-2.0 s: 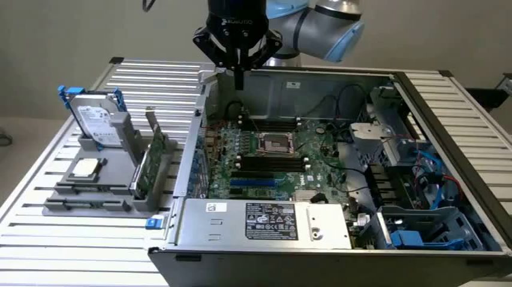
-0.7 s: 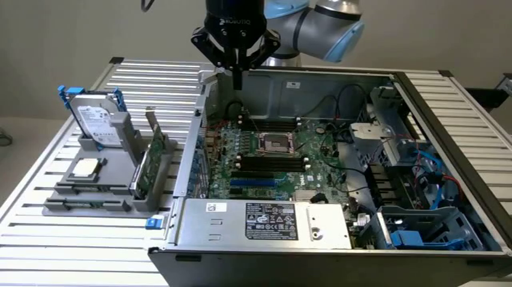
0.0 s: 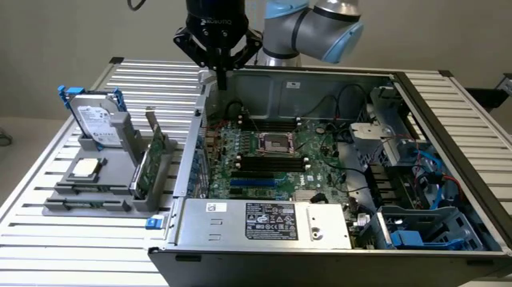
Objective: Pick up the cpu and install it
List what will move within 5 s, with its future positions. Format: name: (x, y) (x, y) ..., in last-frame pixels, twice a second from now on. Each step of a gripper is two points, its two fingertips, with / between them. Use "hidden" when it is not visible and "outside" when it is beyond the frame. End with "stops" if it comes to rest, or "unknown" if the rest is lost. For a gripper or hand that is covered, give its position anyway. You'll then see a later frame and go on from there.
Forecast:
gripper: (223, 88)/(222, 88) (209, 88)/(209, 88) (196, 88)/(195, 88) (182, 88)/(182, 88) (169, 89)/(168, 89) (155, 89)/(155, 89) (142, 91)/(141, 91) (129, 94)/(128, 94) (116, 96)/(116, 96) (104, 99)/(104, 98) (92, 102)/(92, 102)

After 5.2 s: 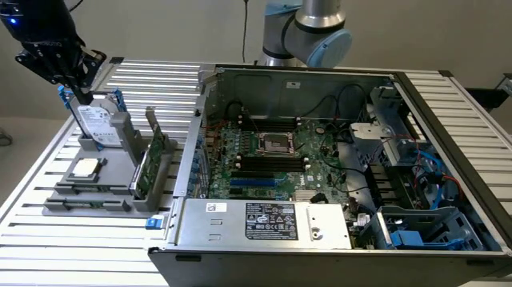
gripper: (88, 103)/(87, 103) (79, 107)/(78, 107) (79, 111)/(78, 111) (73, 114)/(73, 114) (67, 117)/(67, 117) (64, 118)/(63, 118) (63, 118)/(63, 118) (63, 118)/(63, 118) (64, 118)/(63, 118) (69, 118)/(57, 118) (75, 118)/(50, 117)

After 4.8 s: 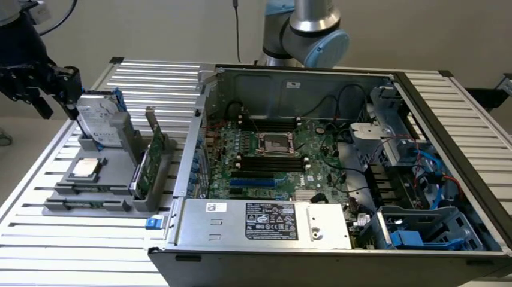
gripper: (73, 118)/(53, 117) (77, 118)/(49, 117) (80, 121)/(50, 120) (81, 125)/(52, 124) (82, 131)/(53, 130) (83, 136)/(53, 136) (83, 142)/(54, 141) (84, 147)/(55, 146) (86, 151)/(57, 150) (89, 153)/(60, 153) (90, 155)/(61, 155)

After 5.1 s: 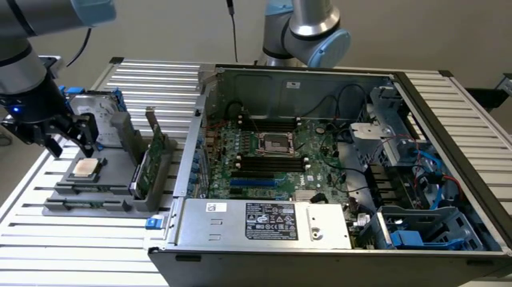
gripper: (90, 155)/(61, 155) (90, 156)/(61, 156) (93, 158)/(64, 158) (95, 161)/(66, 161) (96, 163)/(67, 163) (96, 165)/(67, 165) (96, 166)/(68, 166) (98, 168)/(69, 168) stops

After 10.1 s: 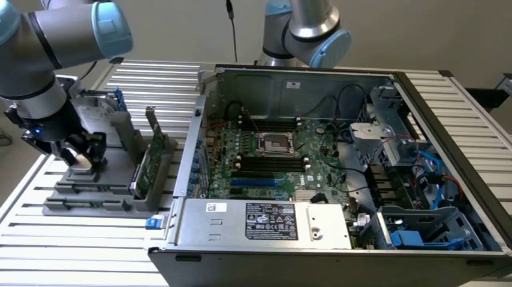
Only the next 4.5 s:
square silver CPU: (82, 162) (79, 157) (76, 152) (74, 145) (71, 138) (75, 129) (82, 121) (90, 112) (98, 102) (102, 96)
gripper: (96, 166)/(74, 164) (94, 162)/(71, 161) (91, 157)/(68, 156) (86, 150)/(63, 149) (84, 143)/(60, 141) (91, 135)/(66, 133) (99, 126)/(73, 124) (107, 118)/(80, 115) (116, 108)/(88, 105) (125, 98)/(97, 95)

